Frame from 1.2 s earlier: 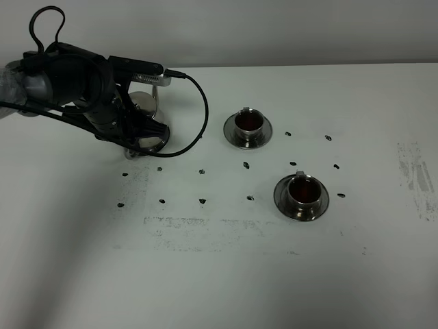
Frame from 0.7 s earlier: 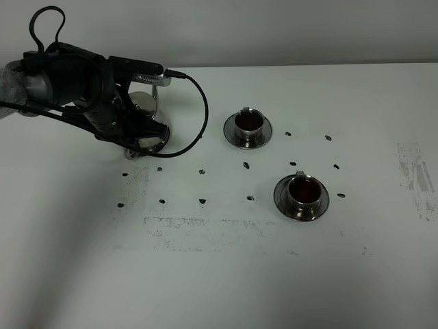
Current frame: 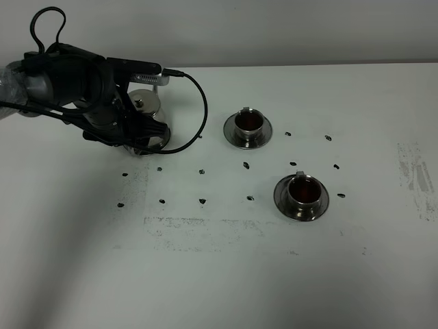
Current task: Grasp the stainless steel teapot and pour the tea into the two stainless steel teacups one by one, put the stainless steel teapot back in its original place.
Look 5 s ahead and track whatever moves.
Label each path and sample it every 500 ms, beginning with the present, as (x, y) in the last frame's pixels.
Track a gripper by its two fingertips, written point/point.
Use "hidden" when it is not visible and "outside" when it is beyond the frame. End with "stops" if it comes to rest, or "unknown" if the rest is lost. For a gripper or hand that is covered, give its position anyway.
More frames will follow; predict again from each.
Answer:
black robot gripper: (142, 150)/(118, 144) (142, 152)/(115, 148) (130, 130)/(100, 127) (115, 104)/(83, 102) outside outside outside outside outside outside outside

